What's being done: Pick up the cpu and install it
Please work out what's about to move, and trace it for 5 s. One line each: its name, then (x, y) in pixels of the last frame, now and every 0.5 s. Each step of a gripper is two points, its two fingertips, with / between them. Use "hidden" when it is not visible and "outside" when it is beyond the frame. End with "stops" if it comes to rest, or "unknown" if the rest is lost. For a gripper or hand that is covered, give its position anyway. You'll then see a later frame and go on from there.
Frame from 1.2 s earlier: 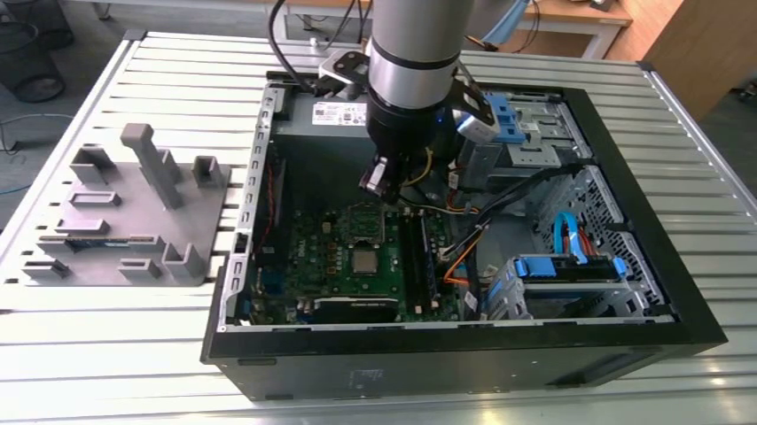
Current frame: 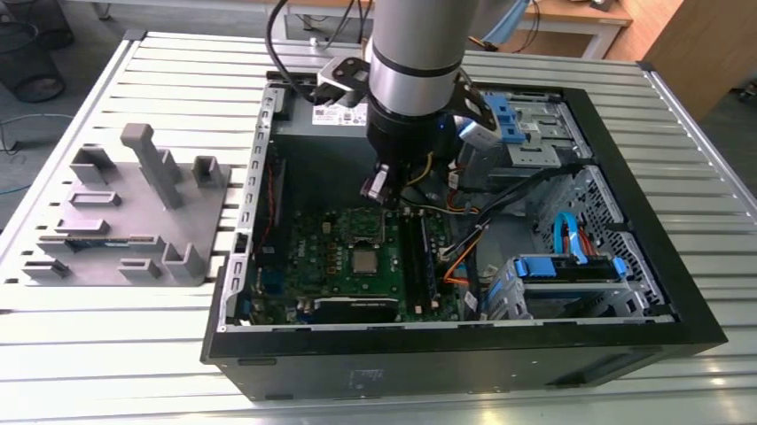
metal CPU socket load plate: (364, 224) (364, 227) (364, 230) (364, 233) (364, 236) (364, 243) (364, 250) (364, 257) stops
gripper: (397, 219)/(397, 219) (397, 222)/(397, 222) (398, 224)/(397, 225) (398, 228)/(398, 228) (399, 231)/(398, 232) (399, 235)/(399, 235) stops

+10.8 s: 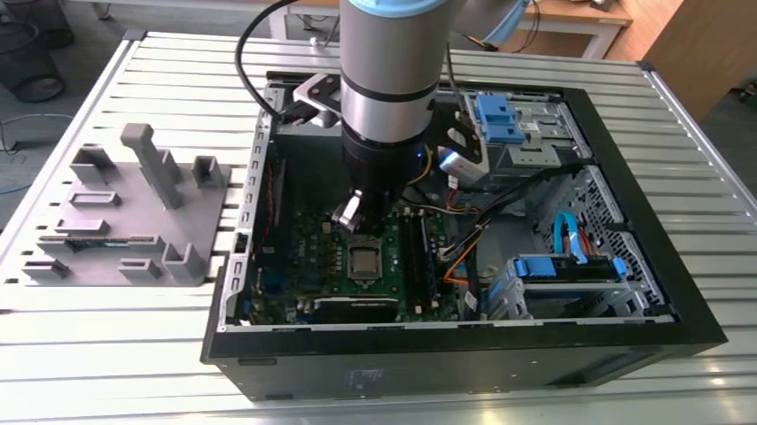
gripper: (383, 247)/(382, 247) (383, 246)/(382, 246) (383, 245)/(383, 245) (383, 243)/(383, 243) (383, 240)/(382, 241) (382, 237)/(382, 237) (382, 232)/(382, 232) (381, 228)/(381, 228) (382, 225)/(382, 225) (389, 225)/(389, 225) (398, 224)/(398, 225)

